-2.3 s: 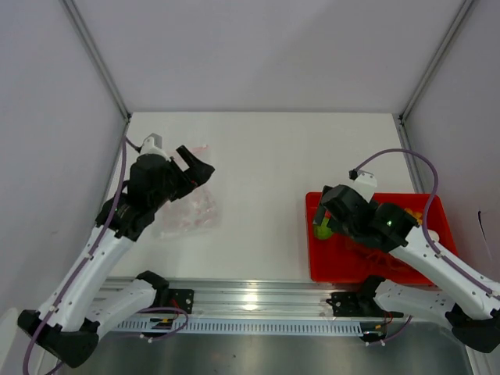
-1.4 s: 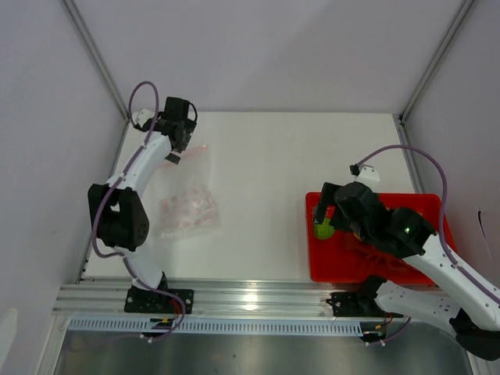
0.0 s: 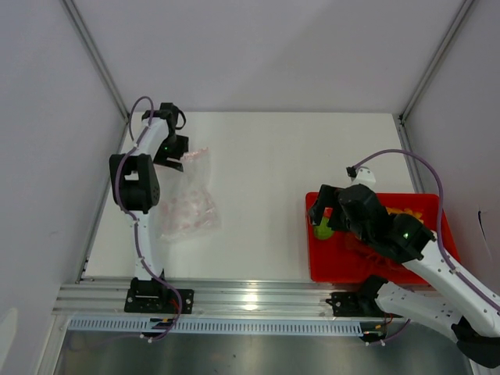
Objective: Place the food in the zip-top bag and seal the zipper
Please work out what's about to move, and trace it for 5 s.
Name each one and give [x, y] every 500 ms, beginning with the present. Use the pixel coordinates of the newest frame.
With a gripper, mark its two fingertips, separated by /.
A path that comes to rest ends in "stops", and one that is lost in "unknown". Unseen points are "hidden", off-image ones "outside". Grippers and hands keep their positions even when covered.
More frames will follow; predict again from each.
clear zip-top bag: [187, 195] [199, 179] [214, 165] [237, 189] [243, 195] [245, 197] [246, 198] [246, 199] [246, 198] [239, 189] [233, 181]
red toy lobster: [384, 250] [384, 250] [384, 250] [384, 250] [384, 250] [386, 250] [393, 246] [393, 236] [388, 226] [351, 209] [303, 207]
celery stalk: [391, 229] [391, 229] [391, 229] [391, 229] [391, 229] [391, 229] [389, 223] [384, 219] [380, 220] stops
yellow lemon: hidden hidden [366, 234] [366, 234] [366, 234] hidden [365, 229] [362, 215] [357, 203] [355, 205] hidden
knobbly orange food piece: [402, 215] [402, 215] [402, 215] [402, 215] [402, 215] [402, 215] [403, 209] [401, 203] [398, 200] stops
robot's left gripper: [181, 172]/[186, 155] [189, 164]/[189, 164] [240, 155]/[240, 155] [257, 196]/[257, 196] [260, 200]/[260, 200] [260, 201]/[260, 201] [261, 204]/[261, 204] [262, 204]/[262, 204] [263, 205]/[263, 205] [259, 193]/[259, 193] [247, 182]/[247, 182]
robot's right gripper: [310, 210]/[339, 215] [305, 211]/[333, 215] [300, 204]/[326, 210] [279, 203]/[300, 211] [340, 211]/[357, 233] [351, 237]/[358, 262] [351, 239]/[353, 253] [350, 242]/[350, 243] [351, 233]/[351, 233] [330, 235]/[330, 236] [300, 245]/[300, 245]

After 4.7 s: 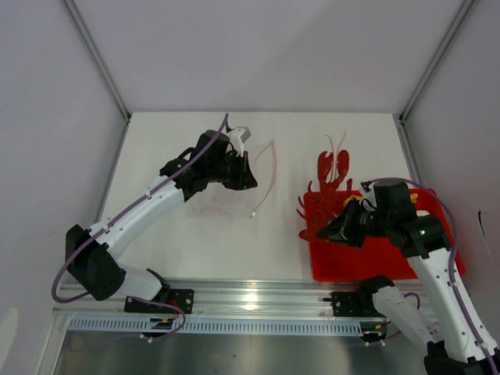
clear zip-top bag: [234, 183] [233, 180] [233, 186] [233, 193] [232, 193] [225, 190] [232, 191] [233, 191] [233, 185] [237, 188] [241, 192]
red toy lobster: [326, 198] [286, 214] [276, 214] [266, 213] [263, 213] [266, 209] [266, 211] [266, 210] [266, 208] [266, 207] [268, 205]
robot's left gripper: [256, 184]/[256, 184] [243, 181]/[243, 181] [237, 191]/[237, 191] [241, 197]/[241, 197] [246, 202]/[246, 202] [242, 200]/[242, 200] [248, 205]/[248, 205] [248, 206]/[248, 206] [255, 213]/[255, 213] [258, 209]/[258, 209] [260, 202]/[260, 202]
robot's right gripper: [318, 236]/[318, 236] [301, 254]/[301, 254] [295, 258]/[295, 258] [286, 249]/[286, 250] [282, 242]/[282, 242] [285, 239]/[286, 239] [284, 241]/[284, 241] [283, 238]/[284, 238] stops

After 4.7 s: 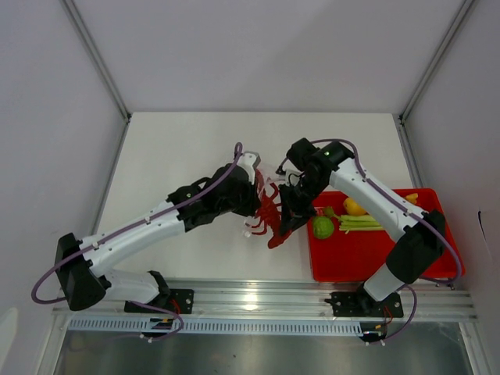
clear zip-top bag: [241, 192] [241, 191] [241, 205] [237, 194] [237, 193] [240, 195] [242, 196] [239, 197] [236, 196] [240, 193] [243, 190]
red toy lobster: [267, 206] [269, 203] [266, 217] [266, 208] [265, 206] [265, 207] [266, 206] [266, 205] [267, 205] [269, 200] [272, 195]
robot's left gripper: [260, 204]/[260, 204] [259, 202]/[259, 202] [251, 200]/[251, 200] [247, 207]/[247, 207] [254, 212]/[254, 212] [249, 206]/[249, 206] [251, 209]/[251, 209] [256, 211]/[256, 211] [260, 213]/[260, 213] [265, 214]/[265, 214] [271, 210]/[271, 210]
robot's right gripper: [283, 235]/[283, 235] [284, 232]/[284, 232] [283, 246]/[283, 246] [286, 233]/[287, 233] [282, 235]/[282, 235] [283, 238]/[283, 238] [284, 234]/[284, 234] [283, 232]/[283, 232] [283, 231]/[283, 231] [285, 224]/[285, 225] [287, 221]/[287, 221]

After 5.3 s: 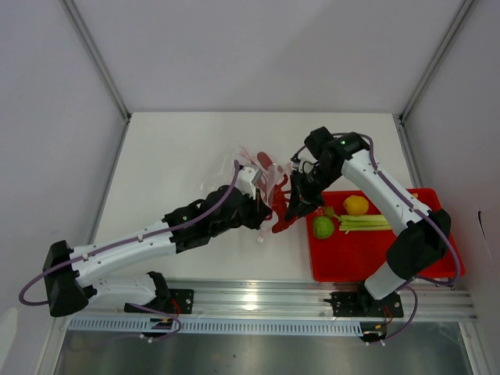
clear zip-top bag: [245, 188] [244, 203] [243, 221] [246, 231] [250, 227] [252, 223] [255, 220] [255, 220] stops
red toy lobster: [273, 192] [272, 209] [271, 229] [272, 236] [274, 231] [273, 227] [273, 224] [274, 224] [275, 224] [276, 224] [279, 226]
robot's left gripper: [270, 210]/[270, 210] [275, 211]/[275, 211] [279, 214]/[279, 214] [279, 217]/[279, 217] [276, 214]/[276, 214] [279, 207]/[279, 207] [281, 205]/[281, 205] [281, 205]/[281, 205] [282, 207]/[282, 207] [282, 210]/[282, 210] [277, 215]/[277, 215]
robot's right gripper: [288, 220]/[289, 220] [289, 217]/[290, 217] [288, 218]/[290, 219] [287, 217]/[292, 218] [300, 221]/[313, 225] [289, 234]/[302, 241] [281, 231]/[293, 237] [283, 238]/[291, 242] [283, 241]/[288, 245] [287, 244]/[290, 245] [300, 239]/[302, 239]

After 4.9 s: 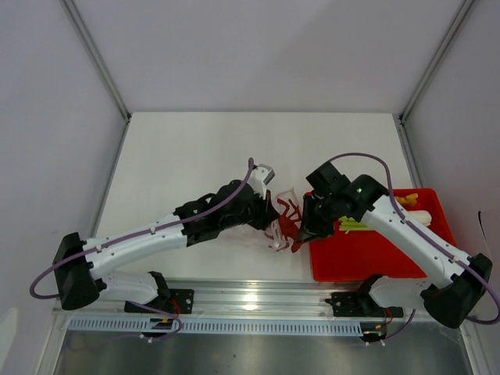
clear zip-top bag: [258, 222] [254, 228] [239, 235] [229, 239] [225, 239] [236, 233] [244, 227] [239, 223] [237, 216] [233, 207] [236, 198]
red toy lobster: [280, 225] [277, 230] [260, 230] [246, 232] [239, 233] [244, 236] [248, 236] [244, 233] [241, 226] [238, 216] [240, 204]
robot's left gripper: [277, 214]/[277, 214] [275, 219]/[275, 219] [278, 223]/[278, 223] [276, 226]/[276, 226] [274, 227]/[274, 227] [270, 234]/[270, 234] [274, 227]/[274, 227] [265, 228]/[265, 228] [262, 232]/[262, 232] [248, 227]/[248, 227] [226, 213]/[226, 213]
robot's right gripper: [299, 240]/[301, 241] [301, 240]/[304, 240] [286, 234]/[288, 235] [273, 232]/[274, 233] [268, 236]/[270, 236] [251, 244]/[253, 245] [259, 224]/[265, 225] [285, 222]/[297, 223] [270, 212]/[281, 212] [257, 192]/[257, 192] [248, 164]/[248, 164]

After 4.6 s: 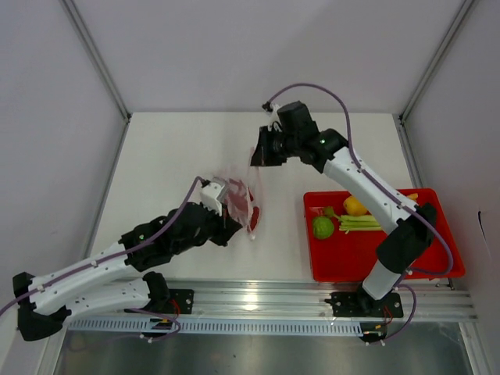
clear zip-top bag: [236, 197] [236, 199] [236, 200] [236, 202] [236, 202] [233, 208] [232, 205] [236, 202] [241, 203] [244, 205] [245, 205]
red toy lobster: [239, 202] [241, 204] [243, 206] [244, 206] [243, 207] [231, 224] [224, 217] [227, 215] [231, 216] [234, 218] [235, 218]
robot's left gripper: [240, 224]/[240, 224] [225, 212]/[228, 214] [233, 206]/[250, 211] [242, 205]/[252, 208] [246, 206]/[246, 206] [233, 192]/[233, 192] [238, 198]/[238, 198] [249, 198]/[249, 198] [254, 198]/[254, 198] [257, 202]/[257, 202] [258, 203]/[258, 203]
robot's right gripper: [250, 163]/[250, 163] [248, 167]/[248, 167] [246, 178]/[246, 178] [245, 175]/[245, 175] [246, 174]/[246, 174] [257, 172]/[257, 172] [256, 180]/[274, 184] [324, 189]/[349, 203] [382, 213]/[394, 240] [405, 218]/[412, 245] [411, 213]/[417, 240]

